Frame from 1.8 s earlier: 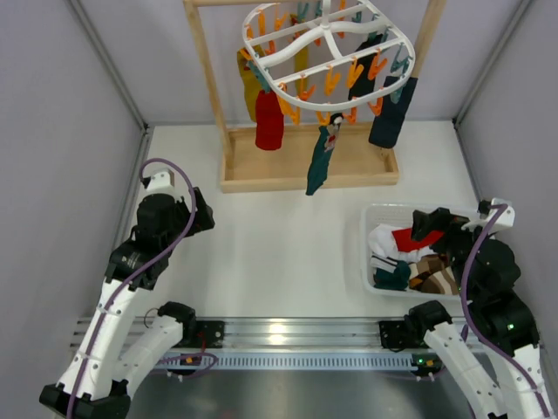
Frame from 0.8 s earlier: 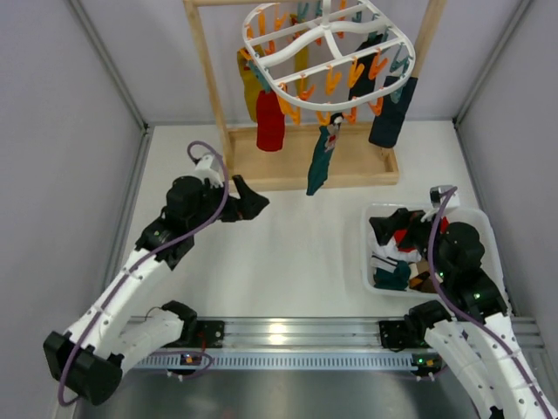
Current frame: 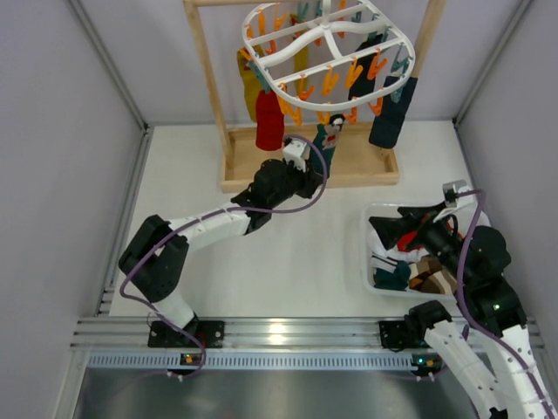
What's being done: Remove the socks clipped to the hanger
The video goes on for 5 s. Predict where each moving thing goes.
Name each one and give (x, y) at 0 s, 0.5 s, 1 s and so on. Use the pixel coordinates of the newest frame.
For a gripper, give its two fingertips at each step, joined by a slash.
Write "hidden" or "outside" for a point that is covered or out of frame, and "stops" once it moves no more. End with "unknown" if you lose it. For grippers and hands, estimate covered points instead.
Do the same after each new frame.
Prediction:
green patterned sock: (324, 150) (343, 154) (351, 155) (354, 155) (354, 156) (349, 160) (347, 192) (371, 225) (387, 236) (394, 240) (393, 241)
red sock: (269, 120) (271, 124) (278, 130) stops
mustard yellow sock: (251, 84) (252, 86) (246, 96) (246, 98) (248, 97) (247, 92) (248, 93) (247, 102) (249, 103) (250, 99) (250, 98)
mustard yellow sock: (300, 54) (299, 54) (284, 56) (279, 57) (280, 56) (284, 53) (284, 57) (278, 62) (281, 61) (286, 60) (286, 60)
dark navy sock: (364, 67) (364, 67) (350, 64) (347, 62) (350, 60) (354, 58) (355, 60) (348, 63) (351, 64) stops
dark navy sock: (391, 113) (391, 113) (393, 102) (394, 97) (393, 97) (392, 99) (392, 96) (389, 97) (391, 99) stops
robot's left gripper: (320, 175)/(324, 177) (360, 187)/(360, 187) (364, 185)/(364, 185) (365, 187)/(365, 187) (363, 193)/(363, 193) (360, 191)/(360, 191) (347, 205)/(347, 205) (371, 222)/(371, 222) (394, 241)/(413, 267) (319, 207)/(349, 224) (249, 177)/(277, 182)
robot's right gripper: (372, 215)/(398, 207) (390, 155)/(420, 151) (348, 121)/(372, 115) (345, 126)/(370, 119) (338, 122)/(362, 114) (339, 118)/(347, 115) (328, 123)/(351, 115) (381, 152)/(420, 144) (417, 169)/(460, 165) (400, 174)/(441, 169) (375, 188)/(411, 175)

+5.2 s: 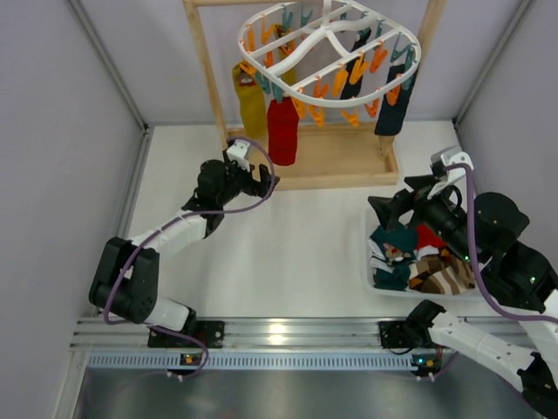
red sock: (282, 132) (282, 127) (293, 135) (319, 148) (350, 147) (358, 157) (357, 159) (359, 163) (355, 203) (356, 224) (374, 244)
mustard yellow sock: (250, 100) (249, 97) (249, 98) (251, 108) (263, 136) (273, 139) (264, 137) (275, 136) (265, 137) stops
mustard yellow sock: (285, 60) (284, 60) (284, 61) (277, 71) (251, 92) (247, 99) (246, 86) (246, 99) (249, 94) (256, 97) (249, 96)
dark navy sock: (354, 65) (353, 65) (353, 64) (344, 59) (308, 55) (293, 60) (312, 52) (301, 52) (311, 56) (312, 59) (303, 58)
dark navy sock: (394, 100) (392, 100) (392, 99) (388, 87) (369, 56) (353, 55) (373, 56) (351, 51) (371, 56) (367, 62) (361, 66)
robot's left gripper: (255, 167)/(279, 177) (270, 133)/(288, 147) (300, 154)/(300, 154) (328, 181)/(328, 181) (354, 190)/(354, 190) (358, 191)/(358, 191) (358, 193)/(358, 193) (358, 193)/(358, 193) (358, 204)/(358, 204) (357, 213)/(357, 213) (379, 243)/(379, 243)
robot's right gripper: (370, 195)/(404, 177) (364, 207)/(394, 181) (361, 205)/(390, 179) (379, 161)/(415, 142) (353, 114)/(390, 101) (347, 114)/(380, 102) (331, 112)/(359, 100) (336, 107)/(357, 99) (344, 102)/(352, 100) (337, 122)/(375, 111) (412, 160)/(460, 157)

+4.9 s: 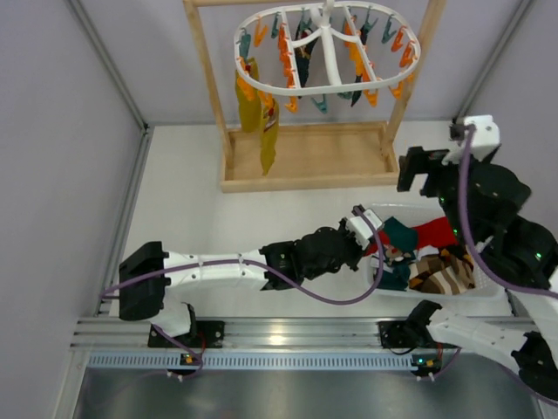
red sock: (371, 244) (402, 248) (411, 251) stops
mustard yellow sock: (269, 135) (262, 132) (261, 131) (262, 130) (262, 130) (270, 136) (299, 147) (328, 143) (341, 150) stops
mustard yellow sock: (248, 96) (252, 92) (257, 91) (256, 91) (256, 91) (256, 91) (254, 100) (247, 125) (266, 138) (252, 129) (257, 132)
dark navy sock: (303, 58) hidden hidden (319, 61) (317, 60) (316, 59) (307, 63) (280, 75) (268, 72) (280, 75) (276, 78)
dark navy sock: (359, 65) (373, 69) (378, 69) (376, 68) (375, 65) (375, 66) (365, 66) (335, 59) (306, 63) (330, 63) (321, 60)
robot's left gripper: (375, 240)/(375, 240) (413, 237)/(424, 256) (357, 215)/(382, 239) (245, 188)/(275, 194) (242, 147)/(267, 155) (277, 151)/(277, 151) (310, 166)/(310, 166) (341, 178)/(341, 178) (349, 180)/(349, 180) stops
robot's right gripper: (401, 155)/(448, 151) (433, 177)/(480, 177) (409, 183)/(454, 180) (388, 189)/(430, 183) (387, 195)/(427, 186) (374, 193)/(412, 181) (358, 151)/(397, 139) (316, 104)/(353, 92) (317, 114)/(350, 101) (308, 128)/(338, 114) (310, 123)/(339, 109)

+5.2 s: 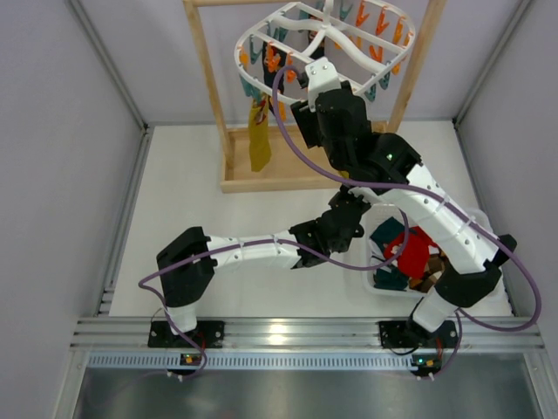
mustard yellow sock: (341, 155) hidden (339, 182) (349, 199) (376, 229) (413, 246) (407, 239) stops
mustard yellow sock: (259, 134) (260, 130) (259, 133) (262, 138) (264, 140) (260, 134) (258, 132) (260, 134) (267, 138) (290, 144) (312, 145)
dark navy sock: (274, 79) (279, 78) (276, 78) (273, 80) (275, 82) (279, 79) (279, 79) (279, 79) (277, 79) (275, 84) (271, 100)
dark navy sock: (316, 59) (327, 62) (324, 63) (317, 63) (316, 64) (327, 64) (329, 64) (326, 64) (325, 64) (318, 63) (296, 66)
robot's left gripper: (353, 182)/(353, 182) (354, 181)/(354, 181) (352, 191)/(352, 191) (350, 201)/(350, 201) (387, 227)/(387, 227) (399, 232)/(412, 251) (295, 199)/(324, 212) (241, 172)/(268, 177) (270, 149)/(270, 149) (312, 175)/(312, 175) (337, 183)/(337, 183)
robot's right gripper: (311, 121)/(337, 109) (316, 116)/(329, 110) (318, 113)/(326, 110) (329, 138)/(364, 124) (404, 161)/(448, 154) (403, 172)/(447, 165) (382, 173)/(424, 165) (367, 175)/(407, 165) (353, 179)/(392, 166) (350, 171)/(389, 158) (335, 122)/(374, 110)

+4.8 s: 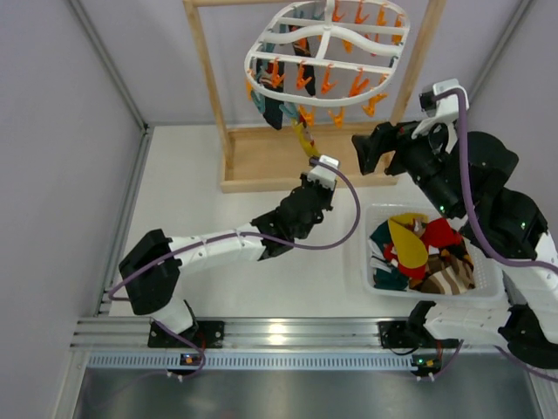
mustard yellow sock: (307, 143) (322, 148) (335, 152) (332, 153) (334, 153) (339, 154) (341, 155) (342, 156) (341, 159) (343, 173) (354, 204)
dark navy sock: (272, 94) (270, 111) (268, 123) (270, 107) (262, 112) (265, 112) (267, 111) (268, 109) (264, 114) (267, 111) (266, 122)
dark navy sock: (305, 63) (277, 73) (255, 80) (275, 70) (269, 70) (266, 72) (268, 72) (273, 71) (265, 68) (270, 71) (259, 79)
robot's left gripper: (330, 177)/(330, 177) (335, 187)/(335, 187) (337, 187)/(337, 187) (343, 188)/(343, 188) (344, 189)/(344, 189) (345, 191)/(345, 191) (347, 192)/(347, 192) (348, 193)/(348, 193) (348, 193)/(348, 193) (348, 194)/(348, 194) (342, 203)/(342, 203)
robot's right gripper: (353, 136)/(394, 124) (309, 130)/(342, 116) (320, 125)/(351, 113) (315, 122)/(340, 112) (313, 123)/(337, 113) (319, 124)/(348, 113) (313, 124)/(339, 113) (317, 120)/(341, 111) (321, 119)/(337, 112) (321, 116)/(330, 113) (328, 137)/(359, 125)

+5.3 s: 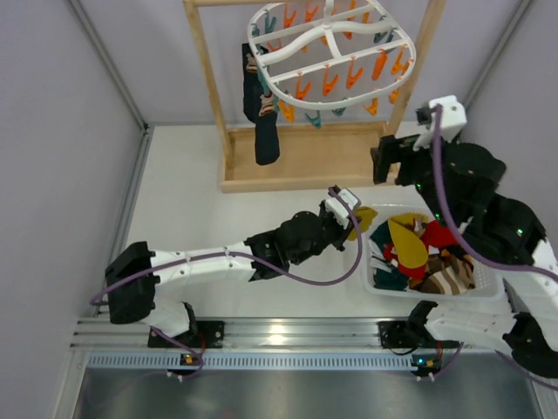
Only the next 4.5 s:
mustard yellow sock: (360, 221) (397, 240) (408, 246) (403, 245) stops
dark navy sock: (266, 128) (268, 118) (269, 113) (269, 114) (268, 115) (269, 113) (271, 112) (269, 113) (267, 123) (282, 136)
dark navy sock: (253, 83) (264, 76) (273, 75) (273, 74) (272, 74) (273, 74) (273, 74) (272, 74) (273, 75) (262, 82)
robot's left gripper: (360, 219)/(360, 219) (411, 232)/(411, 232) (396, 261)/(397, 262) (389, 228)/(411, 252) (318, 206)/(347, 224) (249, 171)/(274, 173) (258, 135)/(279, 143) (259, 118)/(280, 130) (270, 130)/(270, 130) (290, 148)/(290, 148)
robot's right gripper: (374, 148)/(415, 138) (410, 161)/(454, 156) (398, 169)/(441, 164) (396, 168)/(439, 163) (396, 160)/(439, 156) (394, 168)/(437, 163) (386, 172)/(429, 165) (371, 176)/(412, 165) (359, 178)/(398, 165) (371, 175)/(411, 164)

